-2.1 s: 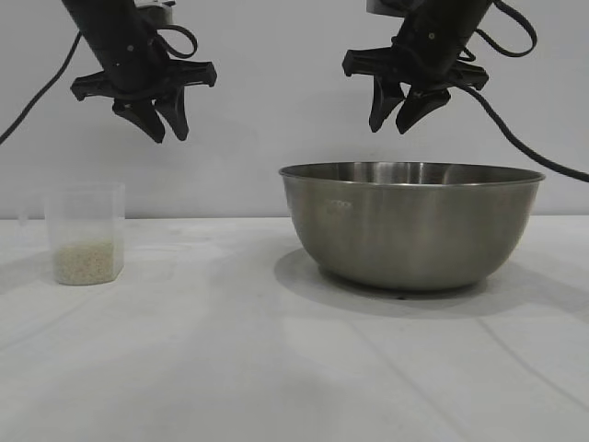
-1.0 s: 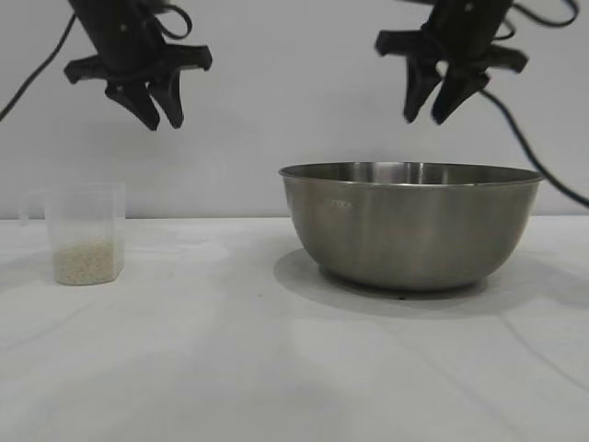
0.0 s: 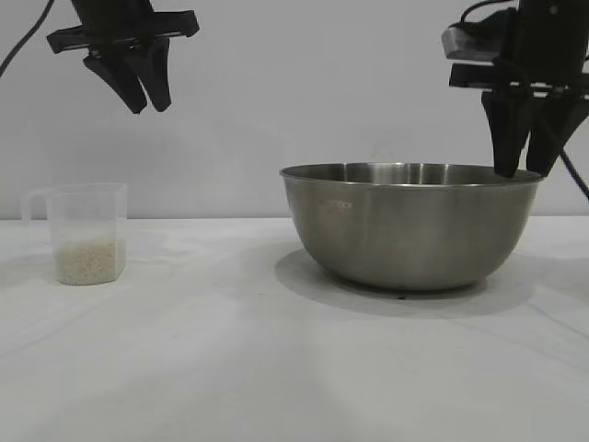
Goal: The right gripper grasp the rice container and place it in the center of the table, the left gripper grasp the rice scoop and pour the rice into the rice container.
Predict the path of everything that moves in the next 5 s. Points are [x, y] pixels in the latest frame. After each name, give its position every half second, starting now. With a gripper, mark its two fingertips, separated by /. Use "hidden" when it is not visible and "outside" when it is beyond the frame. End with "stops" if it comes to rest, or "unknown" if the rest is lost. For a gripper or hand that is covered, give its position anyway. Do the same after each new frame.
stainless steel bowl: [410, 224] [375, 233] [340, 242] [336, 249] stops
clear plastic measuring cup: [85, 234] [85, 234] [85, 234] [85, 234] [85, 234] [85, 234] [85, 234] [85, 234] [85, 234] [85, 234] [113, 191]
left gripper: [137, 113]/[163, 110] [106, 101]/[134, 99] [75, 89]/[105, 88] outside outside outside outside outside [20, 206]/[34, 206] [27, 203]/[36, 203] [71, 146]/[78, 145]
right gripper: [504, 177]/[537, 176] [475, 192]/[498, 190] [445, 206]/[460, 205] [448, 219]/[461, 216] outside outside outside outside outside outside outside

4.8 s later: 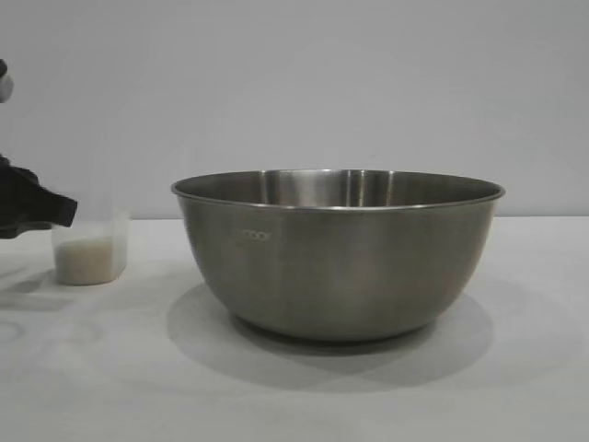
clear plastic measuring cup: [87, 233] [141, 145] [194, 82] [242, 100] [291, 118] [294, 74] [294, 71] [272, 72] [177, 157] [121, 223] [113, 233]
left gripper: [37, 193]/[44, 193] [108, 95]/[114, 92] [179, 24]/[184, 18] [244, 41]/[257, 34] [310, 57]/[329, 49] [316, 10]/[337, 1] [310, 9]/[331, 2] [258, 19]/[276, 18] [145, 111]/[157, 111] [70, 184]/[82, 184] [33, 204]/[53, 204]

